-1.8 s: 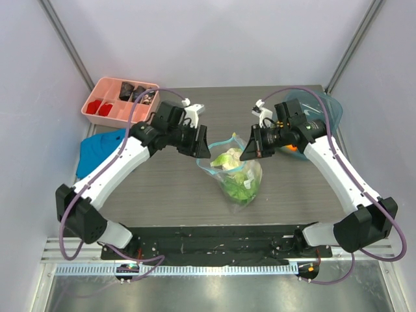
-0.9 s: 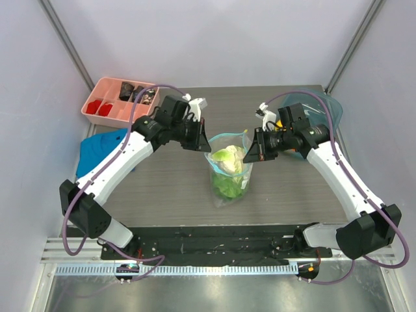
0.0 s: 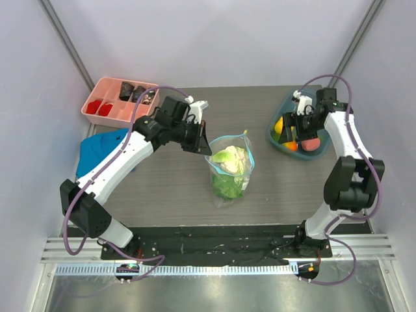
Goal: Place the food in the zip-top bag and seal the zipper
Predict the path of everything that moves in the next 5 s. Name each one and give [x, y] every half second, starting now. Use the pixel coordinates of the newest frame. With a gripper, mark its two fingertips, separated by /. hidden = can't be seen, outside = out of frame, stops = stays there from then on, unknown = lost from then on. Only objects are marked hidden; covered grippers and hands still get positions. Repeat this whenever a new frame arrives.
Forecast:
orange-green mango: [286, 142] [286, 142] [285, 142] [290, 119] [261, 132] hidden [242, 155] [242, 158] [238, 161] [235, 169] [235, 170]
robot's right gripper: [280, 142]/[296, 140] [282, 146]/[297, 141] [283, 151]/[294, 147] [301, 131]/[311, 120] [265, 133]/[263, 115] [260, 147]/[249, 134] [249, 157]/[237, 146] [250, 163]/[238, 151] [248, 165]/[231, 147] [249, 149]/[248, 128] [249, 158]/[252, 151]

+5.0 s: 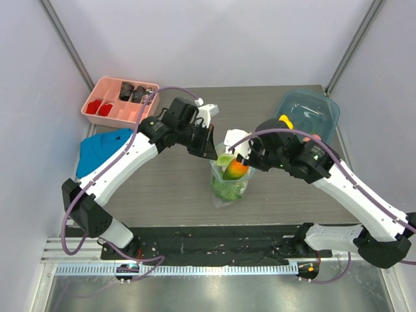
orange-green mango: [235, 170] [233, 168] [236, 169] [236, 173] [236, 174] [235, 174] [230, 174] [225, 178] [221, 179] stops
robot's right gripper: [249, 159]/[251, 152] [248, 156]/[251, 150] [245, 151]/[248, 144] [231, 167]/[233, 159] [244, 152]/[252, 143] [239, 172]/[247, 169] [236, 169]/[241, 167] [231, 175]/[234, 172] [232, 170]/[239, 164] [284, 124]/[303, 118] [303, 143]/[323, 138]

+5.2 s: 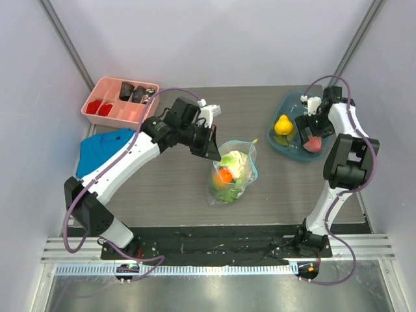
orange-green mango: [222, 179] [222, 178] [222, 177] [220, 176] [230, 177] stops
pink peach: [312, 143] [307, 142] [249, 120] [229, 162] [241, 152] [239, 147] [239, 148] [239, 147] [239, 147] [239, 148] hidden
yellow pear: [283, 125] [283, 125] [283, 125] [283, 125] [283, 125] [283, 125] [283, 125] [284, 126] [282, 125] [245, 123] [240, 146]
robot's right gripper: [303, 144]/[322, 138] [305, 144]/[317, 140] [249, 128]/[258, 116] [232, 167]/[238, 153] [239, 154]/[252, 137] [253, 133]/[272, 120] [277, 129]/[296, 124] [275, 125]/[294, 122] [283, 127]/[298, 126] [245, 130]/[256, 118] [238, 169]/[243, 152]

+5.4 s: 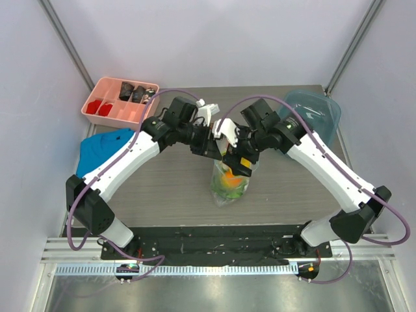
clear zip-top bag: [233, 169] [233, 168] [234, 165] [233, 176] [233, 178] [233, 185] [231, 189] [228, 189] [223, 190] [216, 194] [221, 190]
orange-green mango: [231, 179] [231, 179] [236, 176] [240, 190] [244, 189] [245, 193] hidden hidden [237, 198] [232, 198] [236, 199]
pink peach: hidden [237, 147] [238, 140] [234, 148] [235, 152] [236, 162] [234, 168] [231, 171] [226, 173] [217, 177] [210, 179]
yellow pear: [239, 163] [238, 165] [237, 159] [235, 174] [239, 181] [243, 190] [240, 192] [236, 193] [229, 196] [217, 200] [221, 201]
white cauliflower: [233, 165] [233, 165] [233, 162] hidden [233, 174] [230, 182] [224, 183] [220, 184] [215, 186] [208, 187] [223, 182]
green lettuce: [230, 187] [230, 187] [232, 186] [232, 197] [229, 198] [228, 203] [226, 205] [225, 206] [225, 208] stops
robot's left gripper: [221, 158]/[221, 158] [221, 158]/[222, 158] [223, 154]/[223, 154] [234, 162]/[234, 162] [228, 171]/[228, 171] [223, 167]/[227, 170] [217, 146]/[227, 149] [213, 161]/[220, 164] [219, 166]/[220, 167] [227, 171]/[229, 171] [187, 159]/[197, 164]
robot's right gripper: [234, 173]/[240, 150] [254, 155]/[265, 147] [251, 155]/[251, 155] [237, 165]/[237, 165] [243, 165]/[243, 165] [251, 174]/[251, 174] [249, 170]/[249, 170] [246, 168]/[246, 168] [238, 169]/[238, 169] [232, 171]/[232, 171] [237, 175]/[237, 175]

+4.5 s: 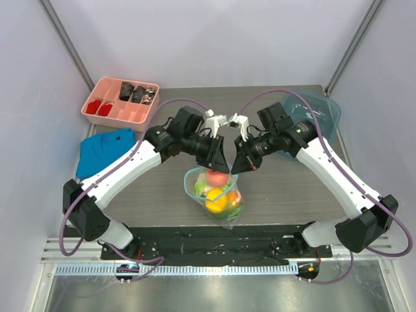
clear zip-top bag: [216, 194] [221, 190] [223, 190] [225, 190] [225, 190] [227, 192] [231, 201] [229, 199] [206, 185] [201, 185] [200, 183]
orange-green mango: [232, 198] [237, 199] [237, 199] [238, 199] [239, 199] [240, 203] [243, 213] [244, 213] hidden [208, 197] [208, 200]
pink peach: [217, 177] [210, 179] [215, 177] [217, 177] [219, 177] [224, 182] [229, 192] [228, 189] [216, 182] [208, 177] [207, 176]
yellow pear: [216, 200] [221, 201] [223, 201] [224, 201] [226, 201] [223, 204] [221, 210] [220, 208] [201, 196] [198, 196] [195, 196]
white cauliflower: [207, 187] [223, 181] [225, 183] [226, 183] [227, 183] [231, 188] [244, 195] [241, 192] [202, 177] [196, 175] [196, 173]
green lettuce: [227, 208] [228, 207] [228, 207] [228, 207] [228, 207] [231, 210] [239, 216] [235, 212] [192, 193] [195, 198] [198, 199]
robot's left gripper: [226, 170]/[229, 170] [186, 160]/[197, 166] [190, 168]/[199, 172] [199, 171]/[204, 172] [200, 172]/[209, 174] [214, 174]/[214, 174] [225, 183]/[225, 183] [225, 174]/[225, 174] [227, 174]/[228, 174] [211, 163]/[222, 169] [191, 149]/[208, 155]
robot's right gripper: [232, 171]/[232, 171] [237, 175]/[237, 175] [238, 176]/[238, 176] [238, 176]/[238, 176] [238, 176]/[238, 176] [235, 176]/[235, 176] [227, 188]/[227, 188] [229, 181]/[229, 181] [225, 179]/[225, 179] [221, 171]/[221, 171] [219, 172]/[219, 172]

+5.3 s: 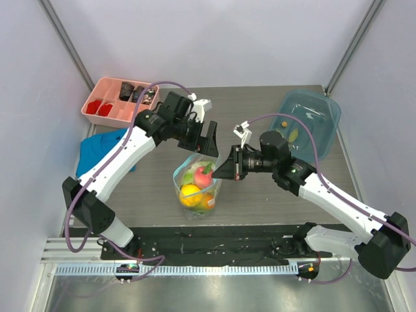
clear zip-top bag: [198, 185] [199, 185] [200, 185] [201, 190] [203, 196] stops
orange-green mango: [206, 202] [206, 202] [206, 202] [202, 207] [198, 211] stops
pink peach: [204, 177] [203, 176] [202, 176] [199, 181] [195, 188] [194, 190] [194, 191] [195, 191] [198, 191] stops
white cauliflower: [196, 175] [197, 177] [199, 179] [207, 187] [217, 195] [218, 199] [217, 200] [218, 199] [219, 198] stops
green lettuce: [198, 200] [200, 200] [201, 200] [208, 205] [215, 210] [216, 212] stops
robot's left gripper: [201, 150]/[218, 155] [210, 152]/[225, 154] [216, 159]/[219, 160] [217, 168]/[217, 168] [217, 181]/[216, 181] [217, 187]/[217, 188] [216, 187]/[216, 188] [217, 181]/[215, 187] [224, 164]/[225, 179] [231, 173]/[232, 181] [229, 179]/[229, 180]
robot's right gripper: [213, 175]/[213, 175] [211, 172]/[211, 172] [210, 172]/[211, 172] [222, 169]/[232, 156] [238, 183]/[243, 172] [232, 190]/[233, 176] [229, 191]/[228, 179] [227, 183]/[227, 183] [230, 179]/[230, 179] stops

